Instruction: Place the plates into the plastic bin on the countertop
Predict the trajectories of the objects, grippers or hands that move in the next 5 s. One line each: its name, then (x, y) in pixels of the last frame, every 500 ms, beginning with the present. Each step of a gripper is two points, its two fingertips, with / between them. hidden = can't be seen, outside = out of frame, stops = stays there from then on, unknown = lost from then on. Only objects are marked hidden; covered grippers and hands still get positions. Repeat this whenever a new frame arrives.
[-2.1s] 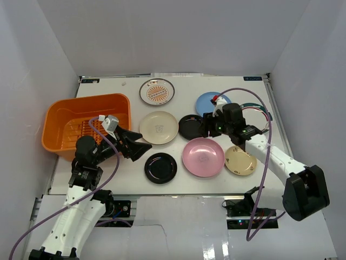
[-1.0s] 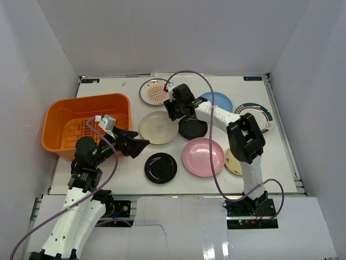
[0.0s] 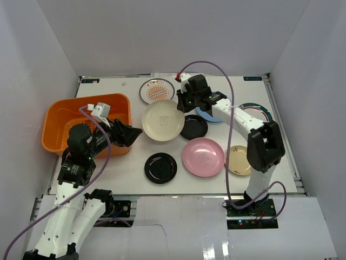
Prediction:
cream plate: (163, 120) (163, 123) (162, 127) (149, 106) (121, 113) (98, 121) (104, 129) stops
blue plate: (214, 107) (214, 107) (214, 107) (214, 107) (214, 107) (214, 107) (214, 107) (206, 108) (188, 111) (175, 115) (118, 95)
small black plate: (193, 127) (193, 127) (193, 127) (193, 127) (193, 127) (193, 127) (193, 127) (187, 132) stops
robot's left gripper: (132, 126)/(142, 129) (137, 131)/(145, 130) (142, 127)/(142, 127) (130, 110)/(130, 110) (84, 123)/(84, 123) (84, 135)/(84, 135) (84, 135)/(92, 124) (106, 115)/(117, 110) (145, 118)/(156, 117) (159, 120)/(159, 120) (113, 106)/(113, 106)
robot's right gripper: (178, 108)/(178, 108) (178, 110)/(178, 110) (177, 113)/(177, 113) (179, 116)/(190, 110) (211, 118)/(222, 117) (223, 118)/(234, 121) (219, 119)/(229, 123) (222, 114)/(222, 114) (219, 98)/(219, 98) (198, 112)/(199, 112) (199, 126)/(209, 124)

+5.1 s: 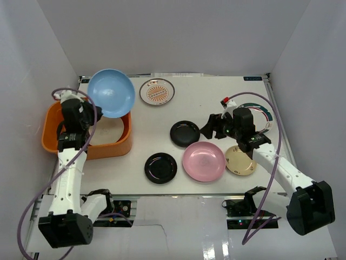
blue plate: (111, 93) (98, 117) (98, 128) (105, 129) (105, 129) (105, 129) (105, 129) (105, 130) (105, 131) hidden hidden
pink plate: (204, 161) (204, 161) (203, 160) (198, 150) (191, 134) (171, 116) (137, 109) (96, 122) (100, 131) (107, 131) (107, 131)
small black plate: (185, 134) (185, 134) (184, 132) (181, 122) stops
robot's left gripper: (101, 108)/(101, 108) (89, 131)/(90, 131) (83, 141)/(90, 129) (92, 117)/(104, 107) (142, 130)/(152, 130) (161, 136)/(163, 136) (106, 109)/(107, 108) (89, 136)/(90, 135) (87, 140)/(96, 125) (108, 115)/(122, 108) (122, 113)/(136, 109)
robot's right gripper: (200, 130)/(211, 128) (210, 142)/(221, 140) (211, 150)/(218, 149) (219, 143)/(219, 143) (207, 121)/(207, 121) (194, 120)/(198, 119) (198, 120)/(212, 115) (189, 124)/(203, 121) (180, 102)/(190, 104) (172, 94)/(180, 99) (170, 93)/(172, 95)

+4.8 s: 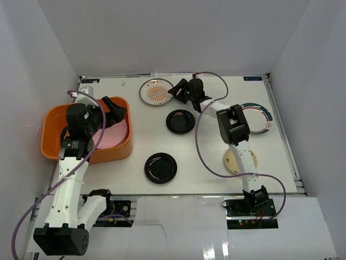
white plate with orange sunburst: (157, 92) (158, 93) (164, 94) (167, 100) (162, 106) (154, 114) (96, 111) (101, 132) (104, 132) stops
robot's left gripper: (111, 114)/(126, 109) (127, 110)/(140, 107) (128, 106)/(140, 102) (138, 107)/(146, 105) (143, 109)/(144, 109) (139, 112)/(139, 112) (85, 117)/(85, 117) (88, 137)/(89, 136) (85, 131)/(97, 118) (92, 126)/(108, 117) (140, 131)/(150, 139)
robot's right gripper: (169, 92)/(175, 96) (172, 95)/(172, 95) (189, 76)/(189, 76) (185, 99)/(185, 99) (180, 104)/(180, 104) (173, 110)/(175, 111) (188, 118)/(194, 116) (210, 122)/(215, 123) (216, 121)/(225, 124) (239, 115)/(249, 125) (259, 124)/(265, 136)

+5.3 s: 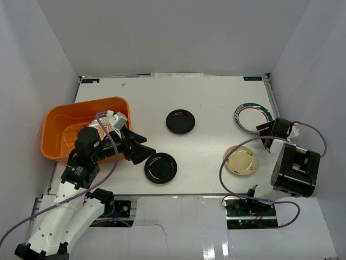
white plate with green rim: (254, 119) (240, 110) (206, 106) (179, 123) (155, 116) (99, 126) (100, 131) (103, 127) (105, 132) stops
small yellow patterned plate: (241, 160) (241, 160) (241, 160) (241, 160) (241, 160) (241, 160) (241, 160) (241, 160) (235, 154) (231, 152) (227, 151)
robot's left gripper: (147, 139)/(156, 149) (150, 138)/(159, 146) (155, 125)/(165, 127) (167, 124)/(169, 124) (140, 111)/(140, 111) (88, 130)/(88, 130) (89, 139)/(98, 125) (89, 130)/(103, 119) (88, 134)/(101, 122) (101, 120)/(114, 113) (119, 117)/(129, 115)
robot's right gripper: (259, 128)/(264, 140) (255, 123)/(255, 123) (222, 112)/(222, 112) (199, 126)/(199, 126) (200, 131)/(206, 131) (207, 136)/(218, 137) (220, 144)/(235, 147) (222, 151)/(234, 154) (215, 146)/(225, 150) (201, 143)/(209, 145) (195, 124)/(204, 126)

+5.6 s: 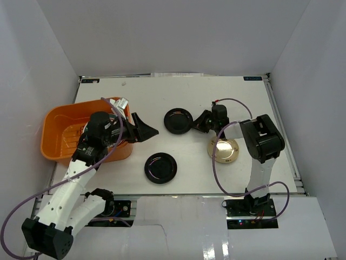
small black plate: (178, 121) (183, 116) (180, 125) (171, 122) (111, 116) (99, 126) (102, 129) (104, 130) stops
small yellow patterned plate: (223, 149) (223, 149) (223, 149) (223, 149) (223, 149) (223, 149) (220, 147) (217, 144) (192, 134) (163, 124) (128, 113)
robot's left gripper: (148, 131)/(158, 131) (151, 129)/(163, 127) (164, 125)/(165, 125) (157, 123)/(157, 123) (93, 118)/(93, 118) (90, 137)/(90, 137) (86, 140)/(96, 125) (104, 121)/(117, 115) (149, 128)/(158, 129) (163, 133)/(163, 133) (103, 115)/(103, 115)
robot's right gripper: (190, 125)/(191, 125) (196, 120)/(196, 120) (193, 128)/(193, 128) (190, 132)/(196, 133) (204, 129)/(214, 130) (236, 140)/(250, 149) (231, 147)/(240, 153) (230, 148)/(230, 148) (202, 130)/(202, 130) (188, 133)/(190, 132) (188, 145)/(197, 144)

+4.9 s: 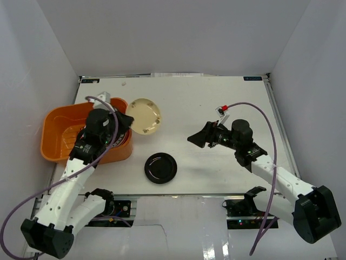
small yellow patterned plate: (143, 116) (122, 118) (112, 126) (104, 132) (104, 132) (104, 132) (104, 132) (104, 132) (104, 132) hidden hidden
small black plate: (161, 168) (161, 165) (162, 163) (164, 154) (141, 138) (119, 123) (100, 111) (103, 122) (105, 130) stops
robot's left gripper: (132, 118)/(132, 118) (87, 129)/(87, 129) (88, 145)/(97, 130) (115, 120)/(124, 117) (147, 138)/(155, 139) (151, 138)/(151, 138) (92, 123)/(92, 123) (85, 136)/(89, 126) (88, 126)/(98, 113) (123, 120)/(136, 123) unknown
robot's right gripper: (188, 138)/(196, 136) (183, 161)/(193, 160) (169, 167)/(171, 167) (178, 154)/(178, 154) (183, 138)/(183, 138) (179, 140)/(186, 137) (187, 150)/(198, 146) (189, 151)/(200, 147) (191, 144)/(203, 140) (224, 120)/(239, 116) unknown

